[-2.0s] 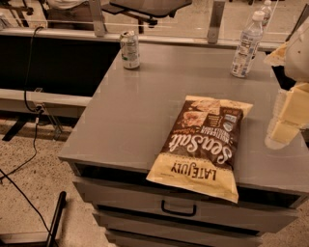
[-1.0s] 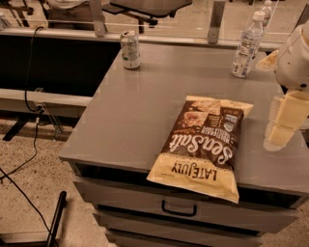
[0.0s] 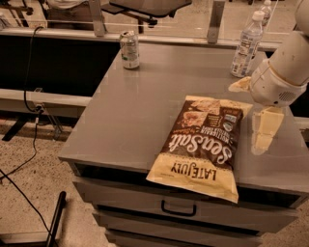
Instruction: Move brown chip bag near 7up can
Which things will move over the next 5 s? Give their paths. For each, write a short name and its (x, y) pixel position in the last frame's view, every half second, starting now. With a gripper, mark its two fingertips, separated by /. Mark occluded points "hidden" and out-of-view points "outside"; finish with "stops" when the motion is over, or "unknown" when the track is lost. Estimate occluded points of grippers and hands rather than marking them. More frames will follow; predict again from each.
brown chip bag: (201, 146) (190, 155) (185, 158) (184, 154) (186, 148) (189, 144) (191, 139) (182, 135) (173, 130) (164, 124) (154, 113)
robot gripper with yellow fingers: (229, 88)/(256, 151) (219, 105)/(235, 141) (214, 116)/(222, 134) (214, 118)/(216, 128) (217, 110)/(218, 119) (219, 102)/(219, 111) (222, 94)/(221, 103) (208, 89)/(207, 98) (194, 85)/(193, 93) (182, 79)/(182, 87) (175, 73)/(174, 80)

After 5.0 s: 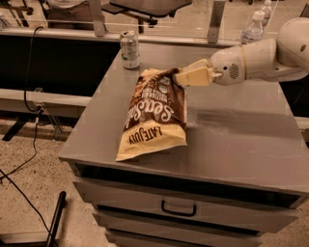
brown chip bag: (154, 113) (149, 105) (143, 98) (139, 95) (135, 92) (133, 91) (132, 91) (131, 89) (131, 88) (135, 95) (135, 95)
robot gripper with yellow fingers: (175, 73)/(174, 80) (171, 68)/(170, 73) (165, 64)/(163, 69) (159, 61)/(157, 67) (155, 60)/(154, 66) (154, 60)/(152, 66) (153, 61)/(152, 67) (153, 60)/(151, 65) (153, 58)/(151, 63) (159, 55)/(149, 68) (177, 50)/(163, 77)

